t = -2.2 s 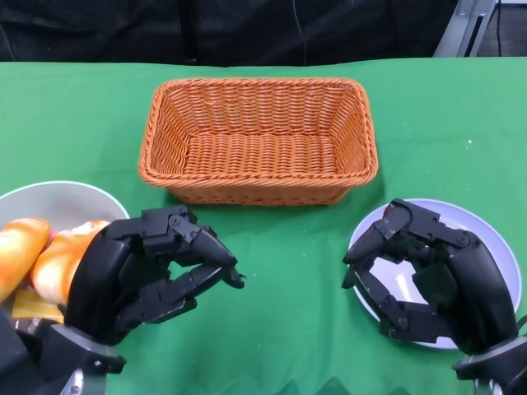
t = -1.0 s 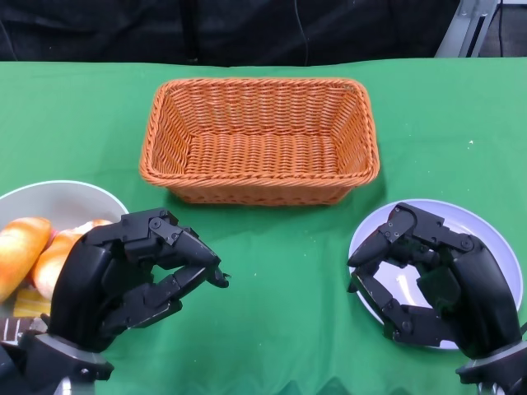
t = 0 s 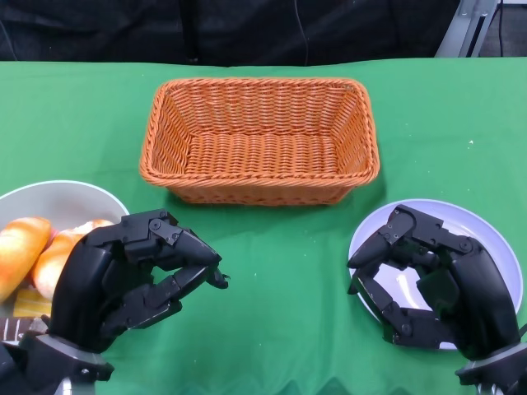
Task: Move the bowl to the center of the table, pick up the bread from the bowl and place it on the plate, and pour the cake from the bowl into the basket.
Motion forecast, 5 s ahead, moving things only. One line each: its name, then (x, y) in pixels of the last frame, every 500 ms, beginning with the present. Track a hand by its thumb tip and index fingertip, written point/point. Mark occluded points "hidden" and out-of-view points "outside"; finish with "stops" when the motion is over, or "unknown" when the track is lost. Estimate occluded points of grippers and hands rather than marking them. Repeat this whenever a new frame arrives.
grey bowl: (43, 266) (43, 266) (43, 266) (43, 266) (43, 266) (43, 266) (43, 266) (43, 266) (43, 266) (44, 266) (56, 267)
orange-striped ring bread: (14, 258) (14, 258) hidden (14, 258) (14, 258) (14, 258) (14, 258) (14, 258) (14, 258) (16, 260) (28, 266)
left robot hand: (211, 267)/(220, 259) (210, 266)/(220, 258) (171, 245)/(186, 201) (112, 213)/(125, 130) outside outside outside outside (26, 208)/(3, 151) (53, 221)/(17, 151) (89, 236)/(56, 160)
right robot hand: (355, 274)/(348, 265) (355, 275)/(348, 266) (354, 276)/(346, 268) (354, 277)/(344, 269) (352, 279)/(342, 270) (351, 280)/(341, 272) stops

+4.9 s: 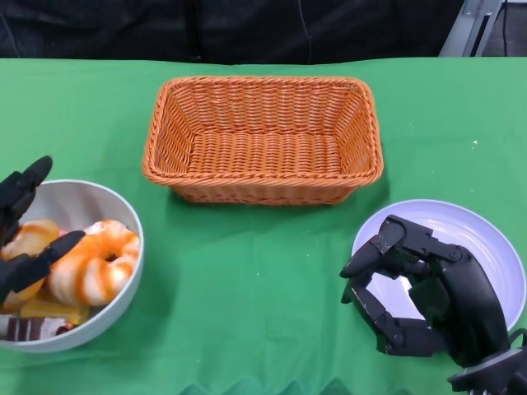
grey bowl: (51, 266) (74, 271) (90, 271) (102, 269) (119, 275) (125, 276) (128, 276) (131, 276) (139, 277) (147, 278) (149, 278)
orange-striped ring bread: (23, 264) (48, 273) (65, 272) (80, 274) (96, 285) (103, 288) (106, 288) (109, 287) (119, 286) (127, 285) (127, 282)
left robot hand: (84, 234)/(50, 159) (110, 244)/(79, 166) (126, 244)/(95, 165) (138, 233)/(100, 161) (147, 237)/(109, 171) (151, 241)/(113, 175) (150, 239)/(115, 177) (149, 234)/(115, 176) (153, 231)/(122, 174) (157, 229)/(128, 171) (145, 226)/(118, 165)

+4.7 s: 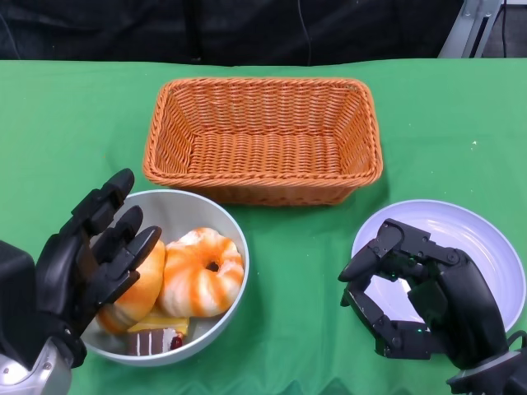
grey bowl: (149, 278) (149, 278) (149, 278) (149, 278) (149, 278) (142, 278) (154, 281) (171, 283) (188, 286) (218, 290) (252, 299)
orange-striped ring bread: (129, 284) (125, 281) (120, 278) (117, 276) (117, 276) (111, 276) (122, 279) (138, 282) (154, 286) (183, 290) (214, 298)
left robot hand: (159, 228)/(130, 170) (135, 225)/(110, 161) (111, 221)/(89, 152) (93, 221)/(72, 147) (96, 236)/(72, 166) (94, 237)/(68, 180) (111, 238)/(85, 185) (133, 239)/(106, 189) (154, 239)/(128, 193) (178, 239)/(147, 197) (206, 249)/(178, 207)

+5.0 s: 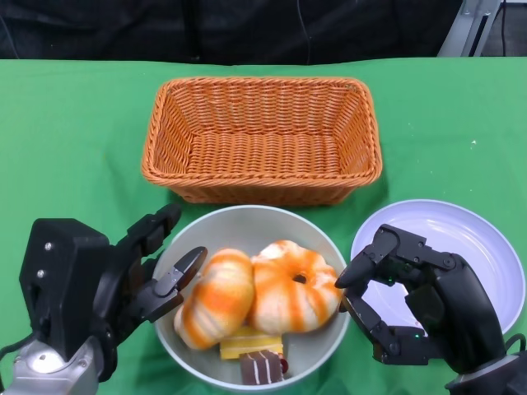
left robot hand: (206, 249)/(178, 207) (191, 238)/(163, 185) (176, 226)/(148, 163) (152, 215)/(143, 160) (134, 228)/(138, 195) (123, 240)/(137, 225) (134, 242)/(147, 234) (132, 239)/(144, 229) (135, 239)/(147, 230) (140, 236)/(151, 226) (142, 236)/(152, 225)
right robot hand: (347, 294)/(336, 285) (347, 293)/(336, 284) (347, 293)/(337, 284) (348, 293)/(338, 284) (350, 296)/(341, 287) (352, 297)/(343, 287) (342, 282)/(328, 273) (307, 290)/(271, 241) (280, 311)/(225, 233) (252, 302)/(196, 229) (239, 325)/(179, 253)

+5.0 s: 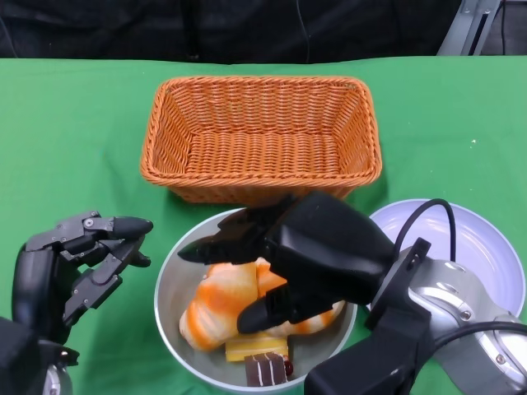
grey bowl: (254, 301) (254, 301) (254, 301) (254, 301) (254, 301) (254, 301) (257, 302) (265, 302) stops
orange-striped ring bread: (218, 300) (218, 300) (218, 300) (218, 303) (218, 306) (217, 307) (221, 304) (231, 296) (232, 276) (238, 248) (276, 200)
left robot hand: (142, 236)/(152, 225) (137, 236)/(144, 227) (141, 238)/(147, 226) (137, 235)/(145, 224) (134, 233)/(142, 222) (133, 230)/(141, 219) (133, 231)/(141, 220) (130, 233)/(138, 221) (127, 235)/(135, 224) (125, 237)/(133, 227) (124, 238)/(132, 228)
right robot hand: (239, 325)/(179, 253) (248, 352)/(182, 281) (253, 353)/(189, 288) (247, 353)/(184, 289) (241, 352)/(179, 291) (234, 344)/(177, 289) (232, 335)/(184, 287) (237, 322)/(195, 275) (239, 300)/(202, 246) (246, 269)/(216, 209) (283, 219)/(268, 152)

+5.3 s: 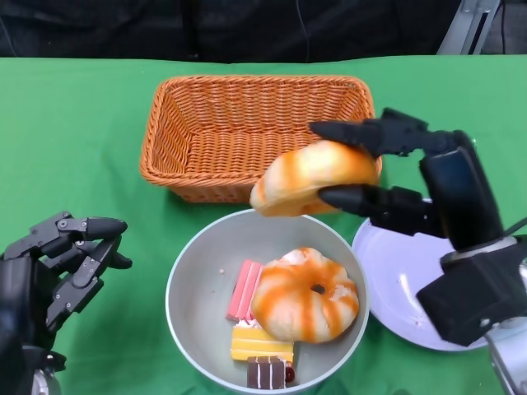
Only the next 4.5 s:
orange-striped ring bread: (315, 178) (361, 175) (422, 215) (444, 257) (442, 267) (434, 255) (432, 250) (427, 252) (429, 278) (433, 306)
right robot hand: (319, 193)/(310, 126) (368, 188)/(367, 129) (431, 209)/(431, 164) (454, 239)/(454, 207) (450, 247)/(454, 222) (441, 241)/(445, 209) (434, 263)/(440, 204) (429, 268)/(438, 198) (419, 268)/(432, 183) (391, 272)/(397, 175)

